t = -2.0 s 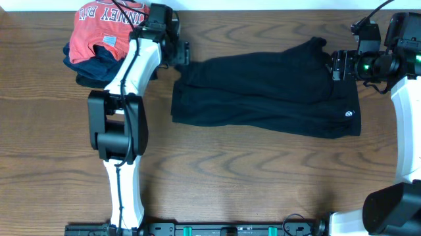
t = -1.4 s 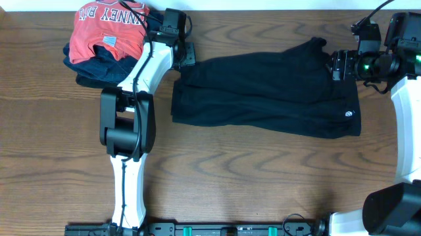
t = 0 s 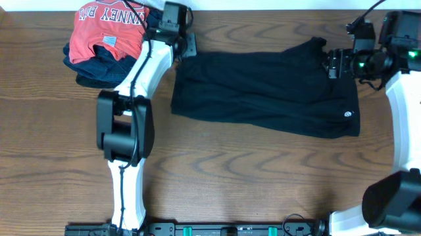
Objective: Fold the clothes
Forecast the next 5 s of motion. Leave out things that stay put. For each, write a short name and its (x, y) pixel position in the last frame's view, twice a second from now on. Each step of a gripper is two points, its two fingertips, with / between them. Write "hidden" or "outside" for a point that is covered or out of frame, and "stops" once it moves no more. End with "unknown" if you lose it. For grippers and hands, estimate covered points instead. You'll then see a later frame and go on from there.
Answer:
black shirt with white logo: (270, 90) (268, 89) (269, 90) (269, 90) (269, 90) (269, 90) (269, 91) (270, 93) (272, 98) (274, 103) (274, 104)
robot's left gripper: (184, 43)/(184, 43) (180, 53)/(181, 53) (190, 67)/(191, 67) (192, 66)/(192, 66) (192, 66)/(192, 66) (192, 66)/(192, 66) (192, 65)/(193, 65) (191, 63)/(192, 63) (186, 63)/(186, 63) (183, 74)/(186, 74) (166, 75)/(190, 79)
robot's right gripper: (320, 64)/(343, 64) (317, 63)/(340, 63) (307, 51)/(326, 52) (291, 57)/(304, 60) (293, 57)/(298, 59) (287, 59)/(296, 62) (294, 64)/(294, 64) (305, 67)/(305, 67) (328, 81)/(328, 81) (321, 116)/(325, 117) (314, 107)/(330, 112)

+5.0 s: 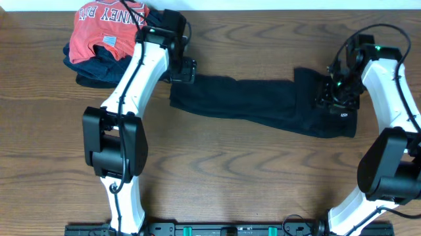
black shirt with white logo: (274, 104) (274, 104) (274, 104) (274, 104) (267, 103) (265, 103) (263, 103) stops
robot's left gripper: (166, 75)/(190, 79) (166, 76)/(190, 81) (172, 87)/(193, 94) (183, 94)/(184, 94) (168, 99)/(169, 99) (154, 86)/(155, 86) (198, 85)/(199, 86) (213, 90)/(230, 99) (216, 89)/(235, 100) (224, 89)/(242, 101) (224, 90)/(242, 101)
robot's right gripper: (314, 107)/(330, 112) (313, 105)/(333, 110) (313, 106)/(333, 110) (312, 106)/(333, 110) (311, 101)/(329, 105) (305, 92)/(305, 92) (301, 94)/(301, 94) (305, 93)/(305, 94) (306, 94)/(308, 94) (314, 98)/(329, 103) (308, 106)/(331, 114)

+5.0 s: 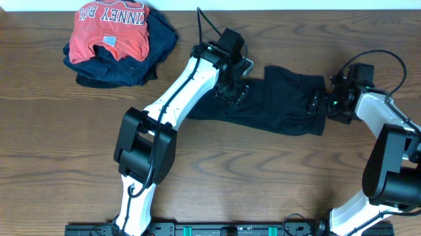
black shirt with white logo: (262, 102) (259, 103) (264, 105) (312, 102) (283, 98) (255, 100) (244, 100) (245, 99) (246, 99) (247, 98) (245, 91)
robot's left gripper: (224, 90)/(242, 101) (223, 93)/(241, 105) (208, 69)/(236, 85) (184, 55)/(214, 69) (167, 56)/(198, 66) (164, 62)/(194, 71) (150, 61)/(181, 66) (187, 97)/(216, 97) (216, 117)/(243, 113) (216, 118)/(237, 110) (232, 109)/(233, 108)
robot's right gripper: (308, 106)/(331, 114) (301, 105)/(304, 107) (314, 111)/(314, 111) (354, 92)/(354, 92) (289, 79)/(289, 79) (229, 93)/(241, 89) (233, 107)/(247, 103) (296, 70)/(316, 73) (309, 69)/(330, 74) stops

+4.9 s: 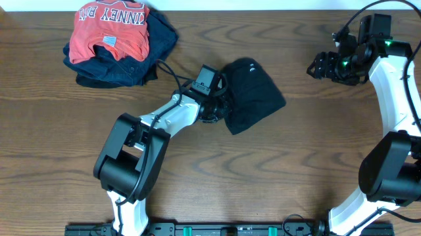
black shirt with white logo: (250, 95) (227, 73) (204, 52) (146, 25) (89, 6) (103, 15) (106, 24) (107, 25) (108, 27) (108, 31) (108, 32)
robot's left gripper: (231, 110)/(232, 109) (220, 92)/(222, 92) (202, 50)/(203, 49) outside outside (109, 11)/(110, 9) (120, 52)/(132, 40) (94, 62)/(117, 51) (72, 7)/(102, 1) (90, 26)/(116, 21) (91, 25)/(117, 21)

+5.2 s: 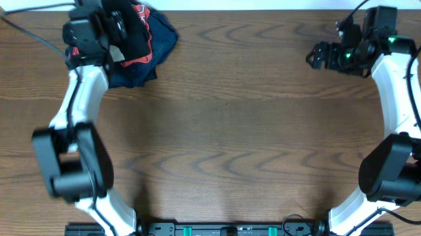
robot's left gripper: (78, 17)/(111, 12) (51, 6)/outside (64, 32)/(104, 27) (70, 46)/(108, 41) (70, 46)/(108, 41) (70, 46)/(108, 41) (70, 46)/(108, 41) (70, 46)/(108, 41) (74, 50)/(112, 45) (101, 89)/(136, 86) (107, 124)/(142, 122)
robot's right gripper: (309, 57)/(338, 62) (327, 33)/(365, 32) (326, 50)/(368, 42) (336, 49)/(385, 38) (313, 110)/(355, 101) (305, 131)/(344, 123) (303, 135)/(340, 127) stops

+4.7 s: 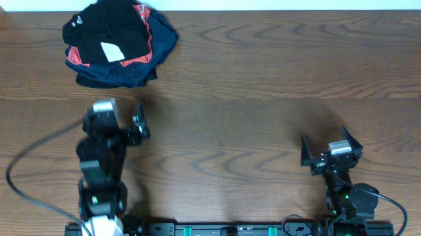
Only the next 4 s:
robot's left gripper: (105, 110)/(140, 107) (105, 125)/(140, 122) (101, 126)/(138, 123) (105, 129)/(140, 127) (107, 134)/(141, 131) stops

